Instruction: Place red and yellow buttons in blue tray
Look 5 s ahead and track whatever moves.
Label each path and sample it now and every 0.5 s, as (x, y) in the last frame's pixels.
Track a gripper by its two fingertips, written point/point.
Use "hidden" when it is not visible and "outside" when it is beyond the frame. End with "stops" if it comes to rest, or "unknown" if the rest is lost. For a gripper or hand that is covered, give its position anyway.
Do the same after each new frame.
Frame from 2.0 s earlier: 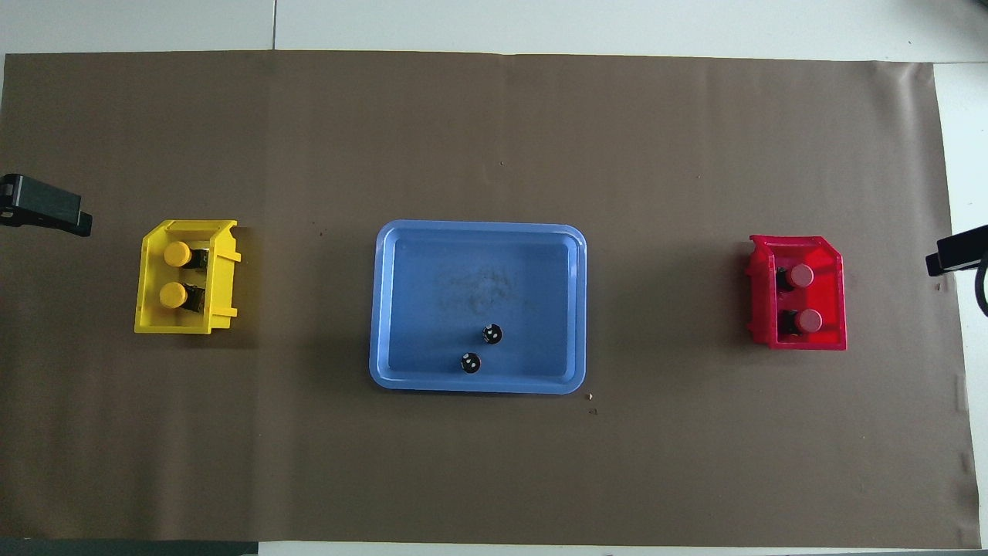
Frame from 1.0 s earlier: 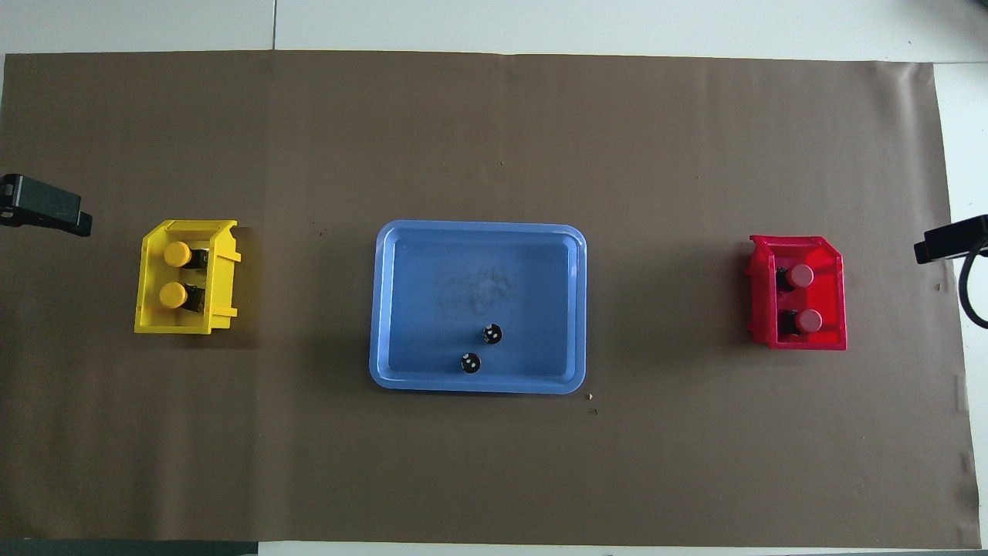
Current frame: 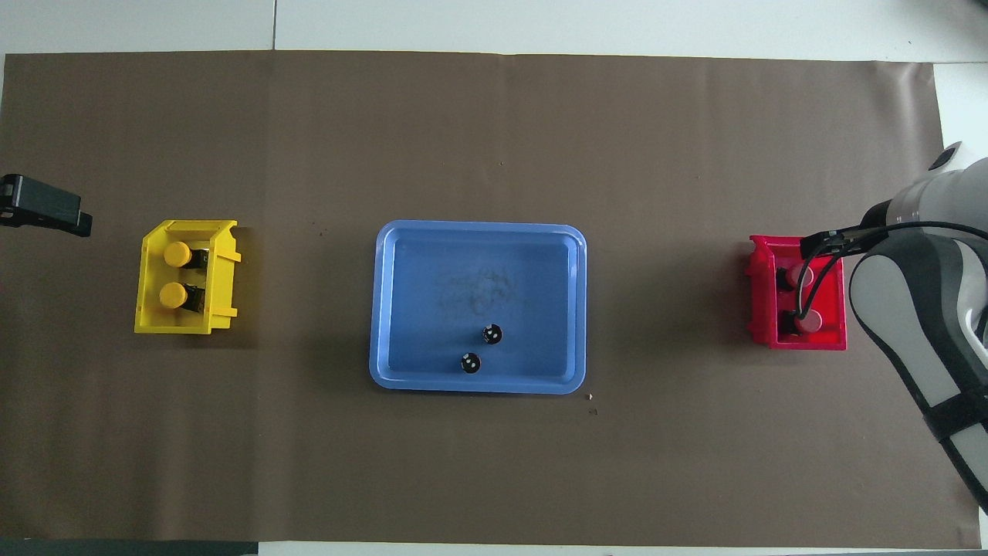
red push button: (797, 276) (797, 276) (797, 276) (797, 276) (799, 274) (772, 243) hidden hidden hidden (499, 273) (499, 273)
yellow push button: (185, 255) (185, 255) (185, 255) (185, 255) (185, 255) (185, 255) (185, 255) (185, 255) (185, 255) (185, 255) (174, 235)
robot's left gripper: (80, 224)/outside (80, 224)/outside (79, 224)/outside (64, 224)/outside (63, 223)/outside (50, 214)/outside (132, 231)/(74, 237) (174, 243)/(131, 246) (190, 248)/(148, 251) (197, 251)/(162, 253) (161, 225)/(134, 227)
robot's right gripper: (849, 247)/(802, 252) (830, 258)/(790, 261) (821, 265)/(782, 268) (815, 269)/(779, 271) (807, 272)/(782, 274) (849, 238)/(818, 244) (643, 209)/(612, 210) (513, 260)/(487, 258) (512, 270)/(488, 269) (549, 256)/(496, 253) (796, 270)/(737, 276)

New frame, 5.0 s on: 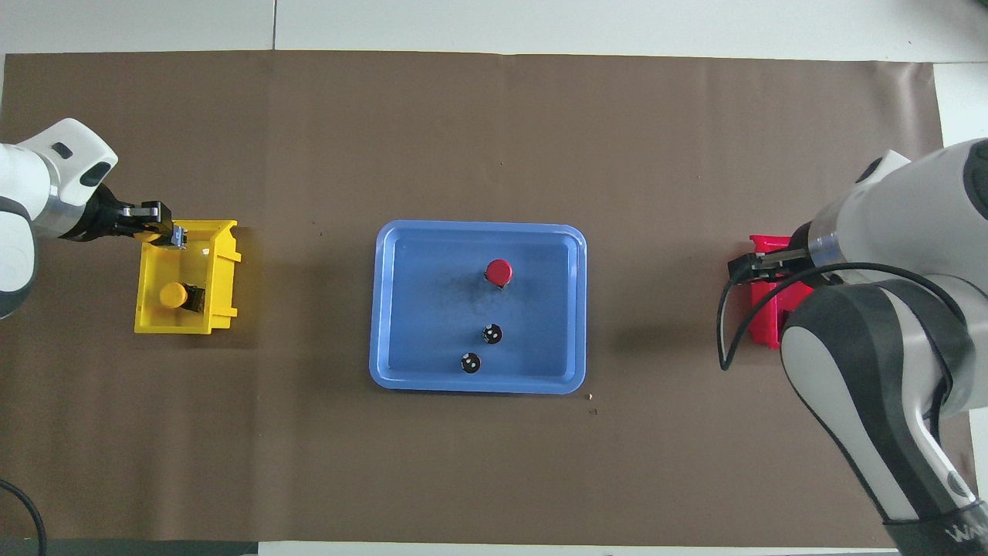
red push button: hidden (803, 321) (803, 321) (803, 321) (803, 321) (805, 315) (779, 280) (567, 252) hidden hidden (553, 272)
yellow push button: (162, 235) (317, 242) hidden (449, 281) stops
yellow push button: (181, 297) hidden hidden (181, 297) (181, 297) (181, 297) (181, 297) (181, 297) (181, 297) (181, 297) (172, 277)
robot's left gripper: (168, 230)/(142, 233) (303, 215)/(277, 222) (452, 274)/(428, 281) (463, 270)/(430, 280) (424, 248)/(361, 261) (195, 226)/(116, 221) (123, 228)/(46, 223) (171, 283)/(115, 282) (182, 292)/(134, 291) (192, 301)/(149, 299) (178, 284)/(153, 284)
robot's right gripper: (783, 263)/(724, 268) (853, 301)/(806, 308) (826, 298)/(784, 304) (822, 308)/(782, 315) (820, 314)/(784, 321) (810, 319)/(786, 323) (823, 264)/(795, 270) (588, 259)/(561, 260) (563, 268)/(538, 269) (582, 267)/(529, 267) (725, 224)/(656, 213)

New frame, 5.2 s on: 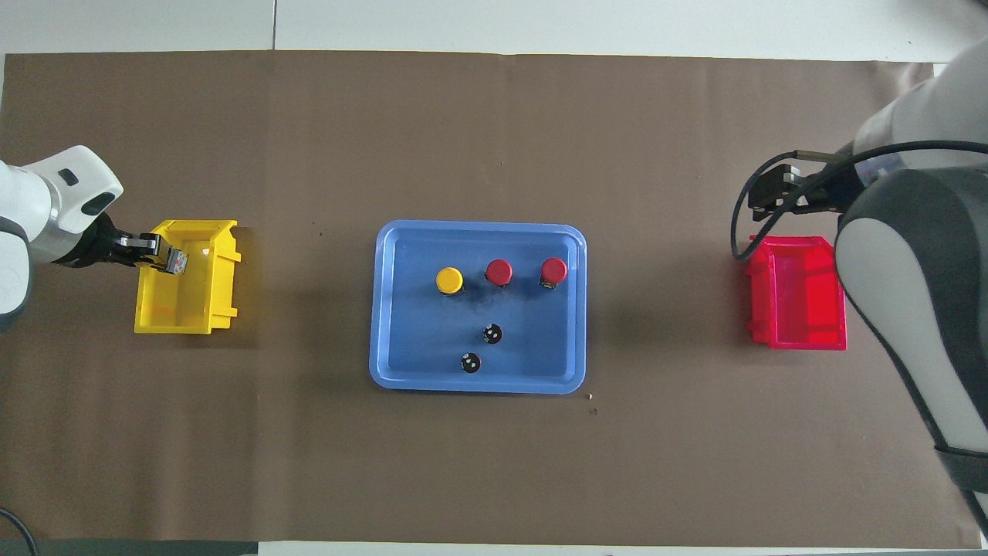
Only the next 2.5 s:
yellow push button: (164, 258) (320, 247) hidden hidden (406, 286) (406, 286)
robot's left gripper: (159, 258)/(131, 257) (339, 245)/(312, 250) (409, 284)/(385, 288) (418, 283)/(384, 289) (357, 225)/(288, 232) (190, 220)/(106, 221)
robot's right gripper: (833, 226)/(756, 215) outside/(944, 244) outside/(919, 246) outside/(915, 253) outside/(918, 255) outside/(924, 253)

